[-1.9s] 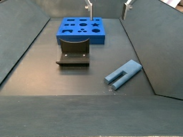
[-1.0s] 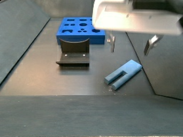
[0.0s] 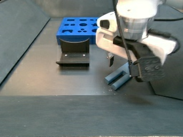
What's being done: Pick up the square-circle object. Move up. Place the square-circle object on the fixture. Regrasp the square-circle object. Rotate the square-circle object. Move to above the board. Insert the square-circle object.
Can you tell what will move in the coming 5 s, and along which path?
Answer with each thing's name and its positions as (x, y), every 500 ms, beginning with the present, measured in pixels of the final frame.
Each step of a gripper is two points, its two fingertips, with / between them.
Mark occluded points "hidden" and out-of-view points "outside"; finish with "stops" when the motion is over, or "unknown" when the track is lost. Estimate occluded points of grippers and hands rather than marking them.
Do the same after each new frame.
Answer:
light blue two-pronged square-circle object: (124, 74) (124, 74) (121, 73) (124, 74) (125, 70) (128, 58) (131, 47) (132, 33) (121, 22) (108, 18) (99, 15)
gripper: (112, 66)/(133, 76) (111, 70)/(131, 80) (117, 72)/(126, 77) (119, 73)/(128, 78) (119, 71)/(129, 75) (122, 60)/(132, 65) (125, 48)/(136, 53) (130, 30)/(143, 35) (115, 23)/(127, 26) (101, 18)/(111, 19) (93, 18)/(103, 18)

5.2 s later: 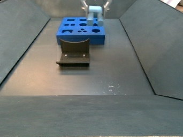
light blue two-pronged square-circle object: (96, 15) (86, 12) (77, 11) (74, 20) (74, 29) (74, 36) (74, 42) stops
gripper: (89, 17)/(99, 18) (80, 14)/(91, 15) (71, 12)/(82, 13) (69, 19)/(79, 19) (69, 37)/(79, 37) (69, 47)/(78, 46) (63, 45)/(83, 45) (60, 31)/(82, 31) (64, 23)/(88, 23) (78, 24)/(102, 24) (92, 28)/(114, 30)

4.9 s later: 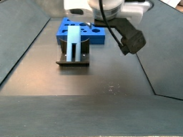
gripper: (91, 26)/(113, 27) (94, 28)/(112, 31) (95, 29)/(111, 33) (96, 31)/(109, 33) (98, 33)/(105, 31) (101, 35)/(103, 27) (103, 35)/(103, 27) (102, 36)/(104, 27) (96, 35)/(98, 27) (89, 35)/(89, 27) (84, 35)/(83, 27)

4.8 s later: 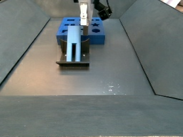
light blue two-pronged square-circle object: (74, 43) (74, 43) (74, 43) (73, 42) (80, 35) (89, 25) (107, 16) (122, 11) (132, 11) (128, 16) (127, 15)
gripper: (86, 35)/(85, 27) (82, 35)/(79, 27) (78, 35)/(75, 27) (75, 35)/(71, 27) (78, 29)/(77, 25) (89, 17)/(89, 11) (104, 6)/outside (121, 1)/outside (127, 1)/outside (128, 0)/outside outside

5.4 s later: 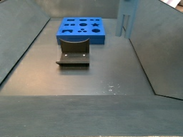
light blue two-pronged square-circle object: (126, 15) (121, 16) (119, 17) (119, 18) (119, 22) (116, 34) (115, 41) stops
gripper: outside outside outside outside (126, 6)/(114, 6) (122, 23)/(112, 23) (120, 30)/(110, 30) (120, 30)/(110, 30) (126, 28)/(104, 28) (131, 13)/(106, 12) (129, 13)/(108, 15)

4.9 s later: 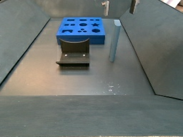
gripper: (130, 13)/(108, 15) (127, 12)/(110, 16) (123, 11)/(114, 18) (120, 11)/(118, 18) (116, 10)/(123, 19) (112, 11)/(127, 18) (109, 11)/(130, 17) (107, 12)/(131, 16) (107, 14)/(131, 15) (107, 19)/(130, 19) (105, 33)/(127, 33)

